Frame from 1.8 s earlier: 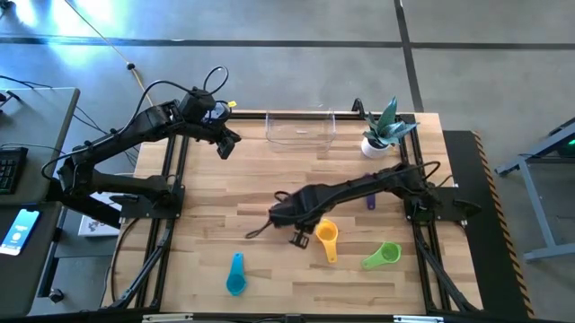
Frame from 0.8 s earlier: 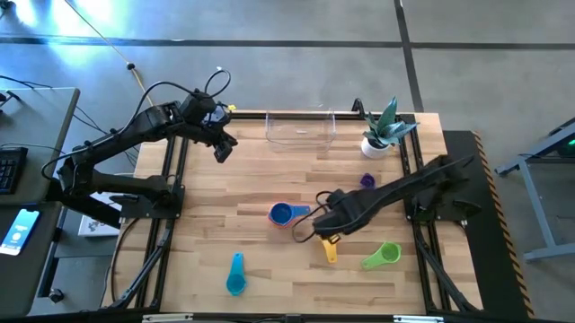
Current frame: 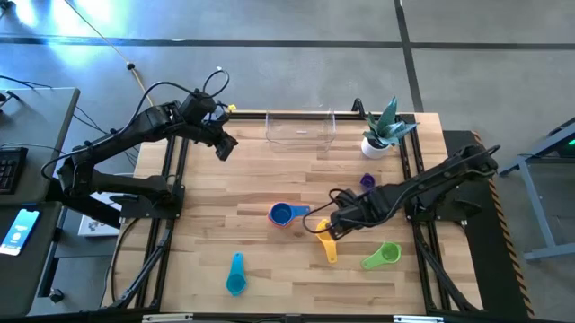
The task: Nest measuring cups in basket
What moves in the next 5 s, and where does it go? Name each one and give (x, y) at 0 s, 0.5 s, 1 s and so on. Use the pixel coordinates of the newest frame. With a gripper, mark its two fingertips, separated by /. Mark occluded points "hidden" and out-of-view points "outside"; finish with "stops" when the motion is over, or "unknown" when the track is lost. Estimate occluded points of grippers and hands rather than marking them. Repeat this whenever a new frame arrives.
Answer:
yellow measuring cup: (328, 238) (328, 238) (328, 238) (328, 238) (328, 238) (332, 240) (333, 233) (322, 207) (312, 185) (303, 172) (296, 200)
robot's left gripper: (235, 141)/(237, 143) (236, 141)/(237, 142) (238, 152)/(240, 153) (241, 166)/(242, 167) (241, 164)/(242, 165) (241, 164)/(243, 165) (241, 164)/(243, 165) (242, 169)/(243, 170) (245, 181)/(246, 182) (248, 187)/(250, 188) (250, 185)/(251, 186)
robot's right gripper: (340, 225)/(346, 222) (336, 228)/(341, 225) (334, 223)/(339, 219) (333, 225)/(338, 221) (333, 229)/(338, 225) (336, 229)/(336, 228) (335, 221)/(335, 221) (320, 196)/(320, 196) (312, 165)/(312, 165) (294, 157)/(294, 157) (286, 191)/(286, 191)

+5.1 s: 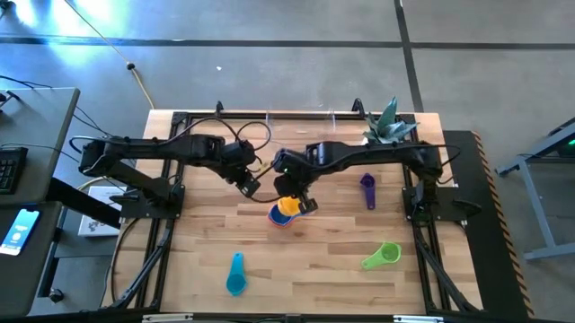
yellow measuring cup: (295, 205) (289, 211) (289, 210) (289, 210) (289, 213) (288, 214) (288, 214) hidden hidden (288, 214) hidden
robot's left gripper: (250, 182)/(252, 183) (249, 169)/(250, 170) (249, 167)/(250, 168) (249, 167)/(251, 168) (249, 167)/(251, 168) (249, 167)/(251, 168) (249, 167)/(251, 168) (245, 180)/(246, 182) (233, 201)/(233, 203) (232, 206)/(232, 208) (232, 206)/(232, 208)
robot's right gripper: (286, 195)/(286, 195) (280, 202)/(280, 202) (278, 202)/(278, 202) (279, 203)/(278, 202) (280, 205)/(278, 203) (280, 205)/(279, 202) (295, 216)/(294, 213) (297, 227)/(297, 223) (299, 242)/(299, 238) (299, 229)/(300, 225) (303, 224)/(304, 220)

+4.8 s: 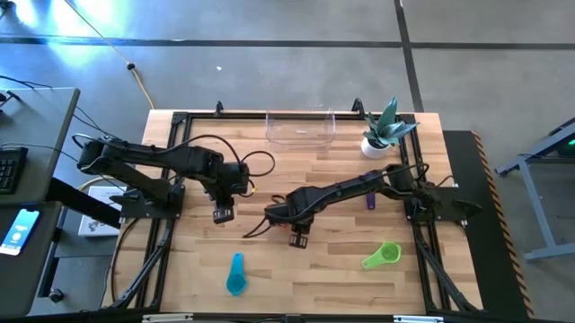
robot's left gripper: (232, 206)/(232, 208) (232, 206)/(232, 208) (232, 204)/(233, 207) (235, 201)/(235, 204) (244, 201)/(244, 203) (248, 200)/(248, 202) stops
robot's right gripper: (301, 226)/(302, 223) (305, 222)/(306, 219) (307, 220)/(309, 216) (328, 199)/(330, 195) (355, 199)/(358, 196) (387, 217)/(391, 217) (391, 244)/(395, 244) (396, 256)/(400, 256) stops

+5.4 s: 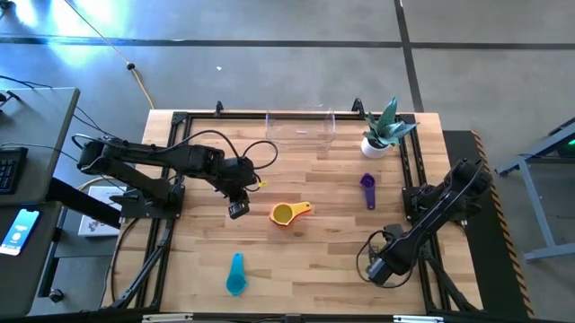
green measuring cup: (382, 260) (374, 256) (358, 249) (341, 222) (338, 194) (339, 203) (337, 226) (333, 246) stops
robot's left gripper: (248, 199)/(249, 202) (248, 199)/(249, 202) (250, 199)/(251, 202) (254, 199)/(255, 201) (257, 199)/(258, 200) (262, 198)/(263, 199) stops
robot's right gripper: (400, 255)/(400, 255) (389, 246)/(389, 246) (365, 235)/(365, 235) (345, 209)/(345, 209) (337, 179)/(337, 179) (333, 189)/(333, 189) (329, 218)/(329, 218) (326, 234)/(326, 234) stops

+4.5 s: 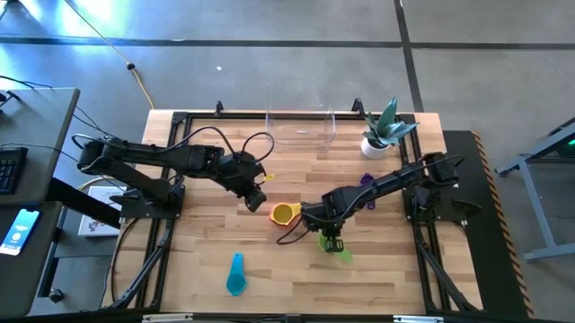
robot's left gripper: (264, 198)/(266, 199) (264, 198)/(266, 199) (264, 199)/(265, 201) (271, 203)/(271, 206) (288, 199)/(285, 207) (302, 202)/(299, 211) (319, 214)/(315, 222) (320, 230)/(315, 236) (320, 239)/(315, 245) stops
robot's right gripper: (327, 234)/(327, 233) (328, 236)/(328, 235) (328, 238)/(328, 233) (328, 231)/(330, 227) (331, 219)/(334, 216) (341, 177)/(343, 174) (347, 169)/(349, 166) (346, 173)/(348, 169) (346, 173)/(349, 169) (340, 178)/(343, 174) (339, 180)/(342, 177)

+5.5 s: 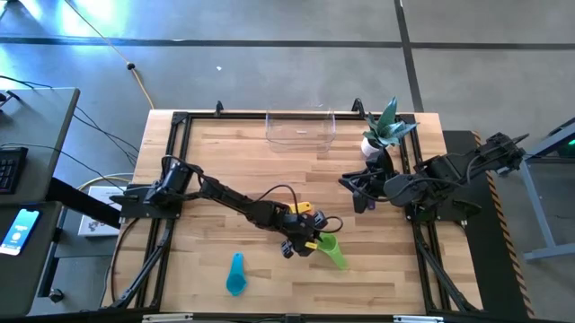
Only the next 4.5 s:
green measuring cup: (331, 249) (331, 249) (331, 248) (332, 238) (330, 226) (329, 220) (314, 209) (296, 206) (291, 207) (293, 211)
robot's left gripper: (322, 242)/(317, 246) (321, 242)/(316, 246) (320, 243)/(317, 245) (319, 244)/(319, 244) (319, 235)/(319, 235) (319, 230)/(319, 230) (308, 221)/(308, 221) (287, 214)/(287, 214) (286, 220)/(286, 220) (284, 219)/(284, 220)

